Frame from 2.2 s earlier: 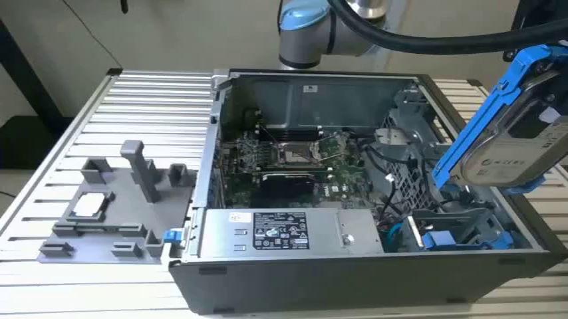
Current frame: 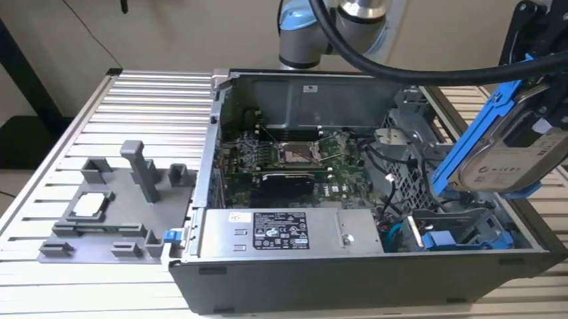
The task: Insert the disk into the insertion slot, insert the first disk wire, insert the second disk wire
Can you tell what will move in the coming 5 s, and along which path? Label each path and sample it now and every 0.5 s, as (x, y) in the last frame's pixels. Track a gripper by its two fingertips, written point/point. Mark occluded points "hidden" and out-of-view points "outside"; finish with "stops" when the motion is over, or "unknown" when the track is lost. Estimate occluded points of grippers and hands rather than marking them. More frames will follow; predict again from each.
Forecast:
hard disk in blue caddy: (516, 138) (509, 146) (503, 153) (497, 159) (493, 165) (489, 170) (485, 175) (483, 179) (482, 182) (480, 185) (479, 189)
gripper: (500, 127)/(514, 143) (496, 133)/(510, 149) (490, 139)/(503, 155) (485, 146)/(498, 162) (480, 152)/(492, 168) (475, 158)/(487, 174) (472, 162)/(483, 178) (472, 164)/(484, 180) (471, 168)/(482, 184) (470, 171)/(481, 187) (469, 174)/(480, 190)

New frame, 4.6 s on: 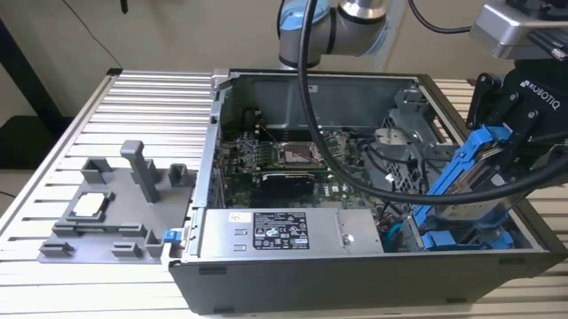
hard disk in blue caddy: (480, 186) (479, 190) (477, 194) (474, 200) (470, 206) (466, 213) (462, 219) (455, 232) (448, 245) stops
gripper: (469, 172)/(480, 187) (469, 174)/(480, 190) (466, 179)/(477, 195) (462, 184)/(472, 199) (458, 188)/(468, 204) (455, 192)/(464, 208) (454, 194)/(463, 209) (454, 190)/(467, 211) (462, 180)/(476, 201) (461, 171)/(475, 193) (462, 163)/(474, 185)

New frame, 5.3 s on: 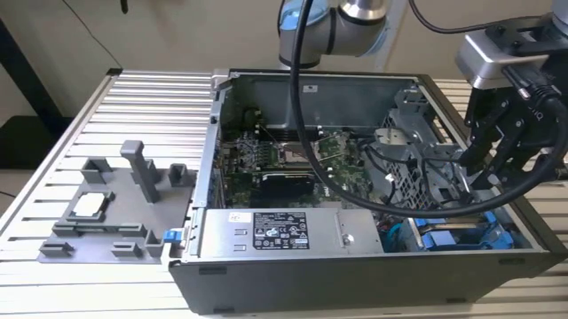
gripper: (468, 163)/(480, 184) (469, 161)/(482, 182) (472, 159)/(485, 180) (472, 158)/(486, 179) (469, 157)/(483, 177) (473, 155)/(487, 175) (467, 154)/(481, 174) (466, 154)/(481, 174) (466, 156)/(481, 175) (468, 158)/(479, 174) (471, 162)/(477, 171)

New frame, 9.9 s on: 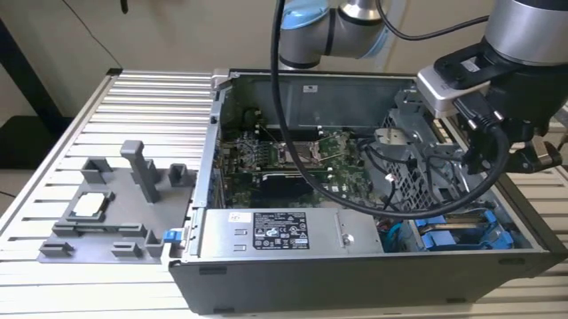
gripper: (473, 160)/(479, 167) (475, 161)/(479, 167) (479, 166)/(484, 172) (484, 173)/(489, 178) (482, 171)/(487, 177) (482, 172)/(486, 178) (480, 175)/(485, 182) (479, 178)/(483, 184) (483, 181)/(487, 187) (484, 183)/(488, 190) (481, 185)/(485, 191)

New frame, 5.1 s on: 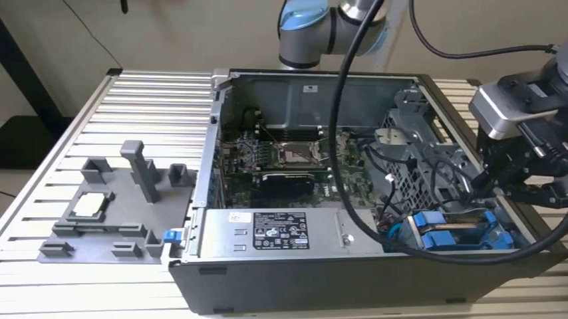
gripper: (481, 186)/(485, 192) (482, 193)/(486, 199) (477, 195)/(481, 201) (476, 195)/(480, 201) (474, 196)/(478, 202) (474, 198)/(477, 204) (474, 200)/(477, 207) stops

